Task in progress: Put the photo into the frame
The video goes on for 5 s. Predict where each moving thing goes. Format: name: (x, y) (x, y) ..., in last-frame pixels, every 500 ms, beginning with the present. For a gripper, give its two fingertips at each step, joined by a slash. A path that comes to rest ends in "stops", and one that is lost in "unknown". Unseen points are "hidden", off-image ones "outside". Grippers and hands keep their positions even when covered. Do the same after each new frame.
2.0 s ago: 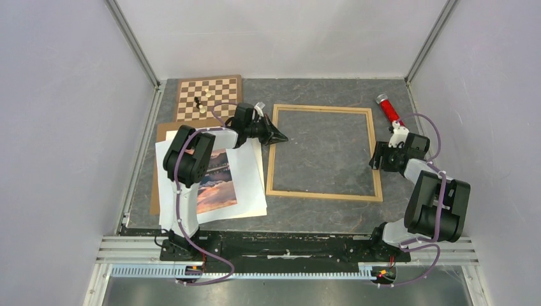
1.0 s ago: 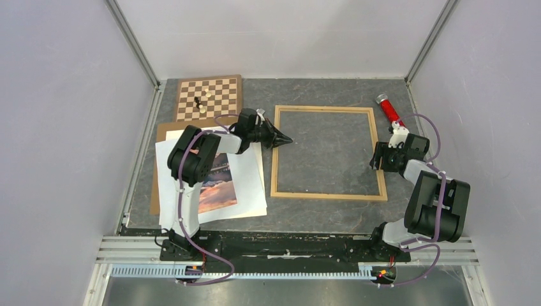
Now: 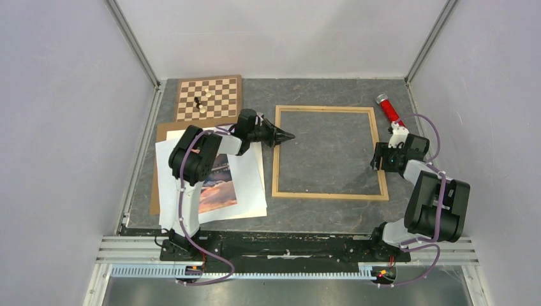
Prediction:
clear glass pane: (328, 151) (328, 151) (329, 150) (330, 149) (331, 148) (332, 147) (332, 146) (334, 144) (335, 143) stops
robot's left gripper: (294, 136)/(294, 136) (295, 135)/(295, 135) (296, 133)/(296, 133) (298, 132)/(298, 132) (299, 129)/(299, 129) (302, 126)/(302, 126) (303, 123)/(303, 123) (307, 119)/(307, 119) (309, 118)/(309, 118) (309, 115)/(309, 115) (312, 111)/(312, 111)
robot's right gripper: (372, 163)/(387, 163) (371, 163)/(387, 163) (371, 163)/(387, 163) (378, 155)/(396, 158) stops

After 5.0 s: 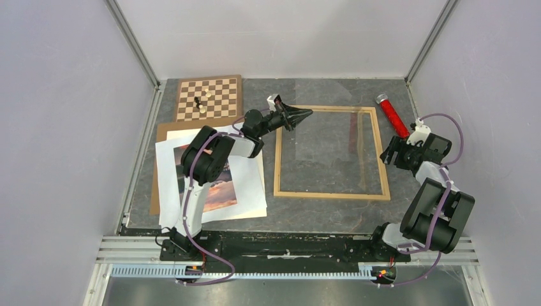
clear glass pane: (337, 140) (340, 138) (342, 137) (343, 138) (343, 139) (343, 141) (343, 142) (340, 144) (337, 147) (335, 150) (336, 152)
robot's left gripper: (312, 111)/(312, 111) (321, 108)/(321, 108) (323, 105)/(323, 105) (324, 107)/(324, 107) (325, 111)/(325, 111) (326, 114)/(326, 114) (325, 116)/(325, 116) (319, 120)/(319, 120) (313, 127)/(313, 127) (308, 135)/(308, 135) (304, 140)/(304, 140)

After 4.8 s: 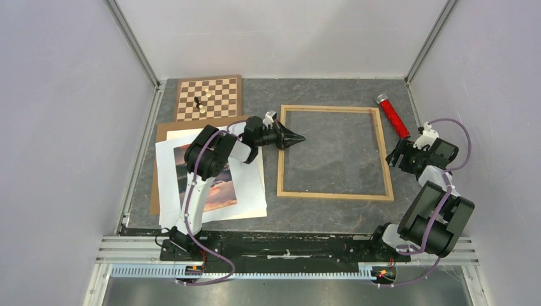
red cylindrical microphone: (393, 117) (401, 116) (409, 113) (420, 112) stops
robot's left gripper: (305, 139)/(305, 139) (304, 144)/(304, 144) (303, 144)/(303, 144) (304, 140)/(304, 140) (304, 135)/(304, 135) (305, 126)/(305, 126) (304, 124)/(304, 124) (305, 129)/(305, 129) stops
robot's right gripper: (387, 158)/(405, 162) (387, 158)/(404, 163) (381, 158)/(395, 161) (389, 157)/(392, 158) stops

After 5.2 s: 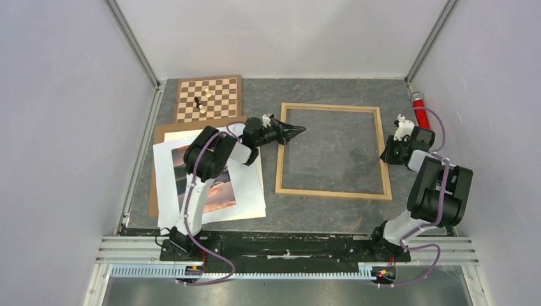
clear glass pane: (335, 147) (329, 148) (328, 149) (329, 148) (330, 146) (332, 144) (334, 140) (338, 138) (340, 136) (341, 134) (337, 149)
robot's left gripper: (305, 128)/(305, 128) (297, 130)/(297, 130) (296, 131)/(296, 131) (296, 130)/(296, 130) (297, 125)/(297, 125) (307, 118)/(307, 118) (309, 112)/(309, 112) (316, 105)/(316, 105) (322, 98)/(322, 98) (325, 99)/(325, 99) (316, 132)/(316, 132)
robot's right gripper: (381, 156)/(385, 156) (375, 157)/(379, 157) (372, 158)/(380, 158) (374, 160)/(384, 161) (377, 160)/(388, 162) (381, 160)/(391, 161) (384, 158)/(394, 160) (387, 157)/(398, 159) (390, 156)/(401, 158) (393, 157)/(404, 159) (393, 161)/(404, 163)

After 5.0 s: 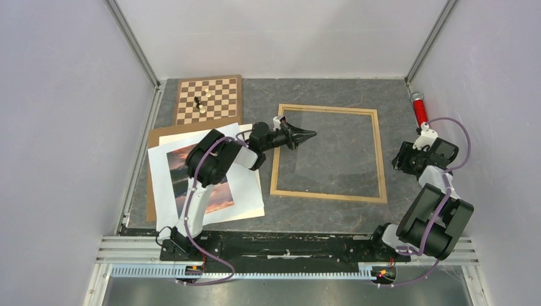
robot's left gripper: (316, 132)/(316, 132) (303, 135)/(303, 135) (300, 139)/(300, 139) (298, 144)/(298, 144) (297, 142)/(297, 142) (297, 139)/(297, 139) (298, 138)/(298, 138) stops
robot's right gripper: (393, 161)/(404, 163) (392, 163)/(403, 165) (391, 165)/(402, 167) (382, 163)/(393, 164) (379, 162)/(390, 163) (378, 162)/(388, 162) (379, 161)/(388, 161) (378, 161)/(388, 161) stops

